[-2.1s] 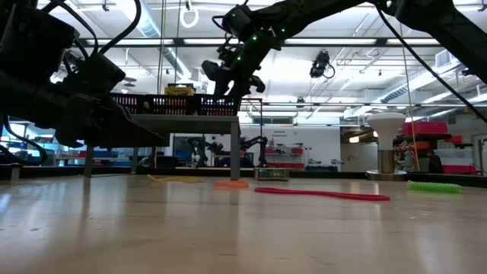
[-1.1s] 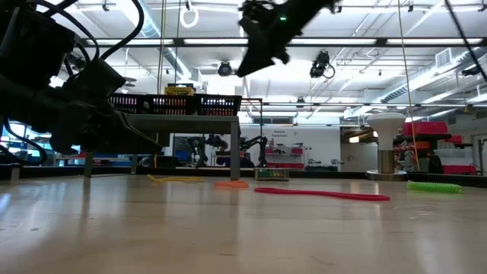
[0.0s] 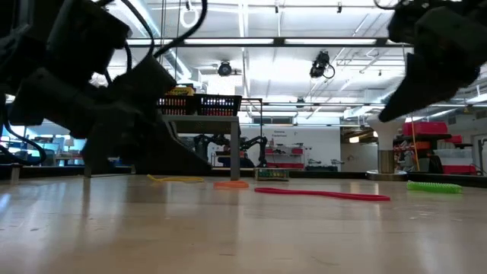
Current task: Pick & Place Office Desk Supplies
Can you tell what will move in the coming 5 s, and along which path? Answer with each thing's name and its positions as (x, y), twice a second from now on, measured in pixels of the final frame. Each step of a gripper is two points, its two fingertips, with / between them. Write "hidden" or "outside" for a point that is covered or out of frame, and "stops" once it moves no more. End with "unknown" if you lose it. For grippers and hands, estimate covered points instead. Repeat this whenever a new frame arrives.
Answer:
green coiled band: (435, 187) (435, 187) (435, 187) (417, 173) (368, 114) (361, 93) (359, 75) (353, 63) (303, 73) (221, 41) (167, 25)
robot's left gripper: (209, 169)/(209, 169) (222, 180)/(222, 180) (222, 180)/(222, 180) (226, 170)/(226, 170) (273, 104)/(274, 111) (318, 82)/(318, 93) (336, 59)/(335, 62) (336, 58)/(337, 60) (303, 73)/(304, 74) (211, 29)/(212, 30) (157, 17)/(158, 17)
robot's right gripper: (379, 118)/(379, 118) (429, 147)/(433, 148) (429, 189)/(435, 186) (415, 178)/(416, 178) (369, 107)/(368, 109) (369, 88)/(366, 92) (369, 64)/(366, 68) (362, 47)/(358, 52) (374, 7)/(352, 36) (367, 83)/(365, 84) (364, 82)/(363, 82)

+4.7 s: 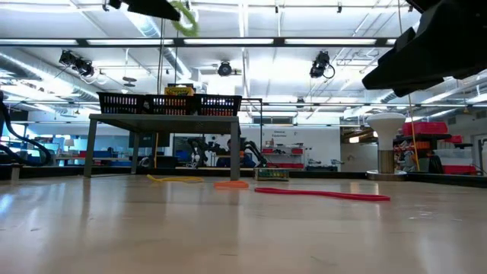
green coiled band: (184, 18) (156, 30) (132, 64) hidden hidden hidden hidden hidden hidden hidden hidden
robot's left gripper: (180, 18)/(180, 18) (149, 23)/(150, 23) (127, 63)/(128, 64) (130, 94)/(131, 94) (123, 96)/(129, 96) (124, 79)/(131, 79) (145, 66)/(145, 65) (162, 72)/(162, 71) (189, 99)/(189, 99) (223, 147)/(223, 148) (237, 155)/(238, 158)
robot's right gripper: (367, 82)/(365, 83) (359, 83)/(358, 84) (357, 85)/(356, 85) (356, 85)/(355, 86) (348, 89)/(347, 89) (335, 92)/(334, 93) (334, 90)/(333, 90) (330, 79)/(330, 80) (336, 109)/(336, 109) (345, 110)/(345, 111) (344, 110)/(344, 111)

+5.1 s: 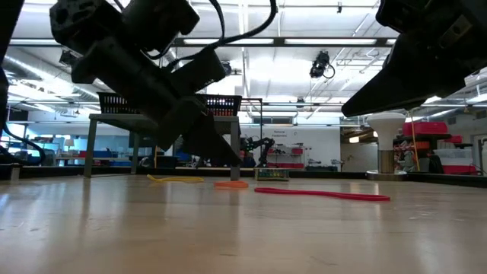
orange band: (231, 184) (231, 184) (231, 184) (224, 120) (219, 69) hidden hidden hidden hidden hidden hidden
robot's left gripper: (237, 159)/(238, 162) (238, 172)/(239, 177) (226, 182)/(226, 183) (225, 77)/(225, 77) (224, 66)/(224, 66) (221, 100)/(222, 100) (223, 67)/(227, 65) (210, 58)/(208, 57) (190, 80)/(188, 79) (181, 93)/(180, 92) (179, 98)/(177, 97)
robot's right gripper: (344, 110)/(344, 111) (345, 111)/(344, 111) (345, 110)/(344, 111) (344, 110)/(344, 111) (344, 110)/(344, 110) (344, 109)/(344, 110) (344, 109)/(344, 110) (344, 109)/(344, 110) (327, 94)/(327, 96) (282, 134)/(284, 134) (274, 171)/(276, 165)

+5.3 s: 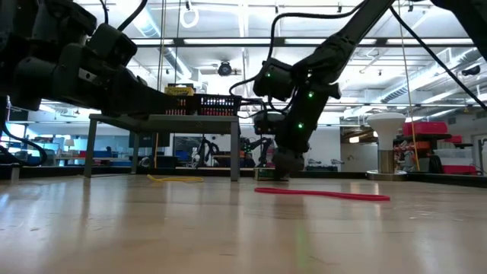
Crayola crayon box: (272, 174) (274, 174) (272, 165) (277, 154) (281, 152) (277, 152) (267, 158) (254, 177) (246, 177) (238, 177) (232, 180)
robot's left gripper: (177, 104)/(176, 103) (177, 104)/(176, 103) (176, 103)/(175, 103) (176, 103)/(175, 103) (175, 105)/(174, 104) (174, 111)/(172, 111) (173, 113)/(172, 112) (177, 116)/(176, 115) (174, 124)/(173, 124) (175, 124)/(174, 124) (168, 169)/(162, 174)
robot's right gripper: (276, 179)/(277, 173) (277, 178)/(277, 177) (283, 157)/(283, 157) (295, 123)/(295, 123) (294, 120)/(294, 120) (285, 110)/(283, 105) (280, 110)/(285, 109) (263, 127)/(283, 133) (255, 154)/(283, 157) (234, 167)/(257, 173) (235, 166)/(246, 169)

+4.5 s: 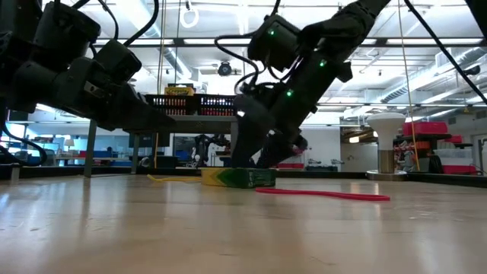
Crayola crayon box: (238, 177) (232, 180) (237, 180) (243, 180) (243, 180) (239, 180) (234, 180) (229, 175) (212, 155) (201, 129) (209, 115)
robot's left gripper: (175, 124)/(174, 124) (168, 169)/(162, 174) (195, 162)/(186, 183) (193, 172)/(193, 173) (187, 161)/(185, 169) (193, 173)/(185, 188) (197, 170)/(192, 177) (191, 162)/(191, 163) (194, 119)/(194, 119) (207, 89)/(207, 89) (208, 86)/(208, 86)
robot's right gripper: (234, 167)/(257, 173) (235, 166)/(246, 169) (229, 160)/(240, 165) (230, 157)/(240, 163) (298, 169)/(298, 168) (283, 175)/(283, 175) (280, 173)/(280, 173) (277, 172)/(277, 172) (274, 129)/(277, 129) (243, 103)/(262, 105) (228, 95)/(253, 103)

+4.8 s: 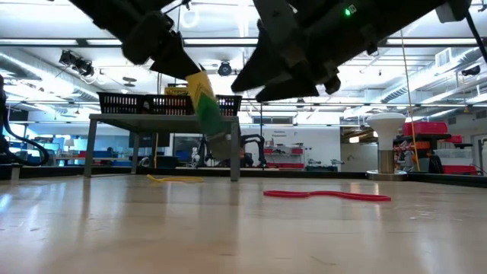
Crayola crayon box: (208, 114) (210, 117) (212, 121) (212, 125) (196, 126) (162, 123) (157, 142) (159, 145) (160, 148) stops
robot's left gripper: (208, 83)/(208, 83) (209, 94)/(209, 94) (209, 95)/(209, 95) (207, 97)/(207, 97) (179, 67)/(177, 67) (137, 43)/(127, 36) (136, 37)/(127, 29) (143, 49)/(136, 43) (142, 65)/(134, 60) (170, 79)/(161, 74) (176, 113)/(165, 112)
robot's right gripper: (234, 89)/(258, 99) (210, 98)/(240, 103) (193, 106)/(225, 108) (199, 120)/(217, 120) (192, 123)/(204, 122) (158, 119)/(166, 123) (157, 134)/(165, 136) (155, 143)/(167, 146) (157, 137)/(175, 139) (230, 120)/(235, 118) (284, 112)/(284, 111)

